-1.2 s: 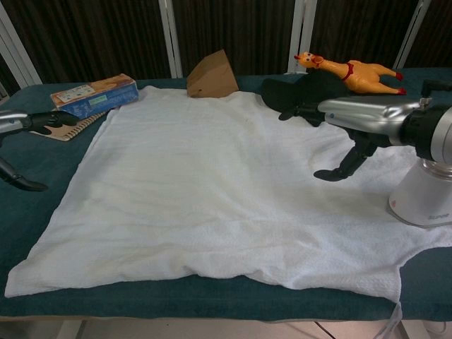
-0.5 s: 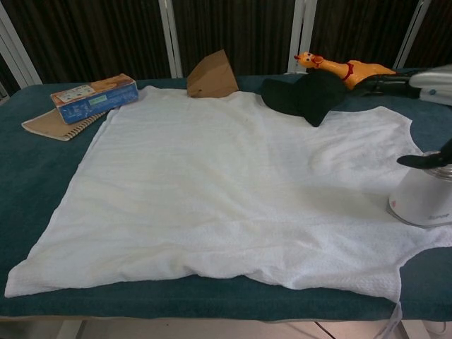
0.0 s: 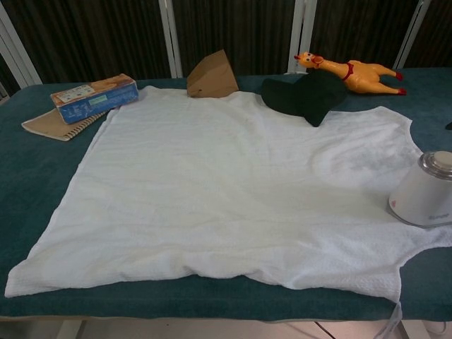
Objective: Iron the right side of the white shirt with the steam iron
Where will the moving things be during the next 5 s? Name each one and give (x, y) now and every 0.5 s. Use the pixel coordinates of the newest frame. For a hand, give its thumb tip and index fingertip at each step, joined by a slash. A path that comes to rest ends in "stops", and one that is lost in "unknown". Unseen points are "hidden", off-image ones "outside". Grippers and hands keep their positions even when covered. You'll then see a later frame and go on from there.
white steam iron: (439, 190) (439, 190) (442, 193) (446, 196) (447, 199) (443, 192) (412, 149) (371, 120) (360, 159) (376, 204) (377, 182)
right robot hand: outside outside outside outside outside outside outside (399, 130)/(379, 100) (387, 166)/(361, 137) (415, 209)/(375, 175) (410, 185)/(376, 155)

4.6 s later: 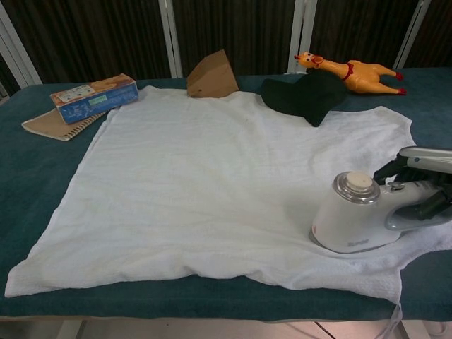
white steam iron: (378, 211) (377, 174) (395, 141) (399, 114) (372, 138) (350, 186) (375, 162) (409, 155) (429, 152) stops
right robot hand: (419, 215)/(376, 180) (408, 177)/(376, 148) (418, 144)/(397, 118) (419, 120)/(407, 92) (393, 141)/(374, 114) (362, 185)/(347, 157) (391, 162)/(375, 133) (428, 162)/(417, 128) (451, 163)/(439, 121) outside outside

